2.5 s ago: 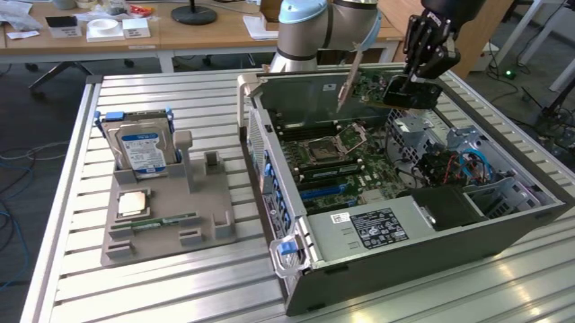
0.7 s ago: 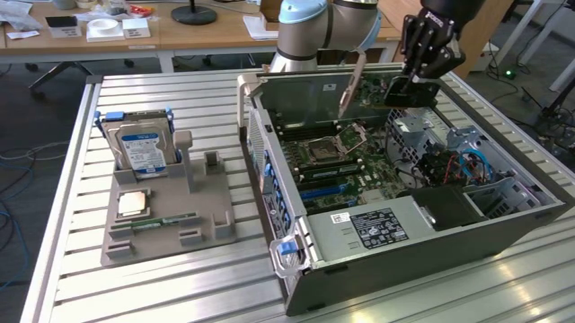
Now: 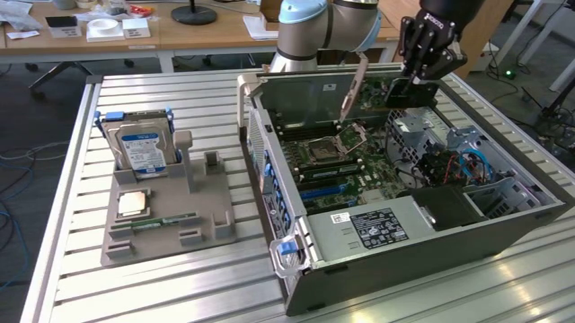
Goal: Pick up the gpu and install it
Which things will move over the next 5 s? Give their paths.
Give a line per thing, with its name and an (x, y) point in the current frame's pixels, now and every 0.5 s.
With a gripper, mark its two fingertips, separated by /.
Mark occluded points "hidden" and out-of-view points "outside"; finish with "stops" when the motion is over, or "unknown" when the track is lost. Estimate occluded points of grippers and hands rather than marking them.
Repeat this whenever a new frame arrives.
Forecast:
graphics card: (391, 92) (390, 94) (387, 97) (381, 99) (377, 102) (375, 103) (373, 106) (371, 109) (369, 111) (368, 113) (366, 115)
gripper: (402, 88)/(407, 94) (402, 90)/(407, 96) (398, 92)/(403, 98) (392, 94)/(397, 100) (387, 97)/(392, 103) (386, 97)/(391, 103) (385, 100)/(390, 107) (383, 103)/(387, 109) (382, 104)/(387, 110) (380, 107)/(385, 113) (377, 110)/(382, 116)

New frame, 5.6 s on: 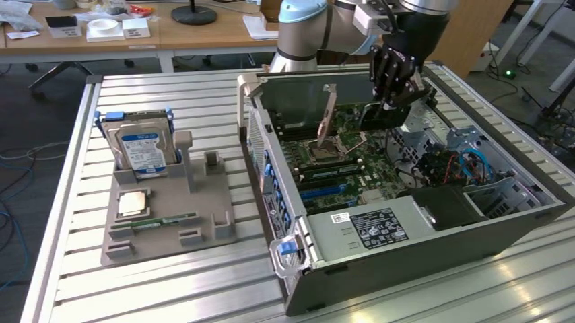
graphics card: (364, 117) (362, 117) (360, 118) (358, 119) (356, 122) (355, 126) (354, 129) (353, 132) (354, 136) (354, 139) (353, 143)
gripper: (376, 112)/(380, 118) (375, 112)/(379, 118) (372, 112)/(376, 119) (371, 113)/(376, 119) (370, 116)/(374, 123) (368, 120)/(372, 127) (366, 124)/(371, 130) (366, 126)/(370, 133) (368, 130)/(372, 136) (368, 133)/(372, 139) (367, 136)/(371, 143)

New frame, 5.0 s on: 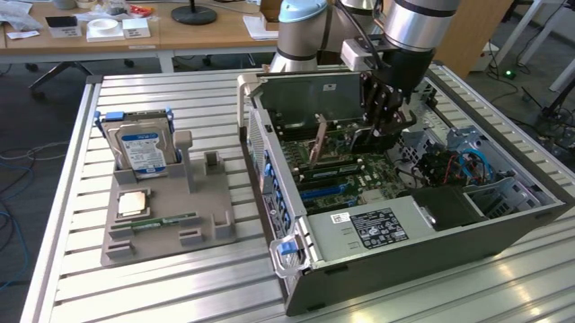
graphics card: (353, 143) (352, 146) (351, 148) (350, 149) (350, 150) (349, 151) (349, 153) (348, 153) (343, 155) (340, 157) (337, 159)
gripper: (367, 136)/(371, 143) (366, 139)/(370, 146) (365, 142)/(369, 148) (365, 142)/(369, 149) (364, 143)/(368, 150) (363, 145)/(367, 152) (363, 147)/(367, 153) (361, 147)/(365, 154) (357, 148)/(361, 154) (354, 150)/(358, 156) (351, 152)/(355, 159)

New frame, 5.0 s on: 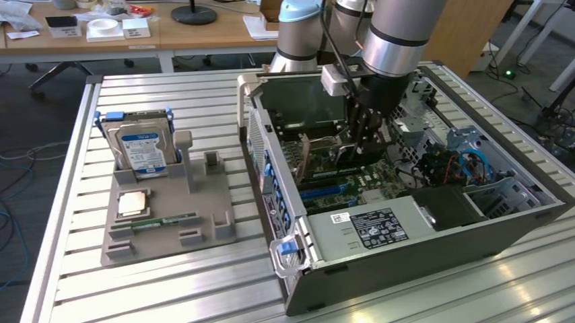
graphics card: (337, 159) (336, 159) (335, 161) (335, 163) (334, 164) (334, 165) (334, 166) stops
gripper: (351, 152)/(355, 159) (351, 153)/(355, 160) (350, 155)/(354, 162) (349, 157)/(352, 164) (348, 158)/(352, 165) (348, 158)/(351, 165) (348, 160)/(352, 166) (347, 161)/(351, 168) stops

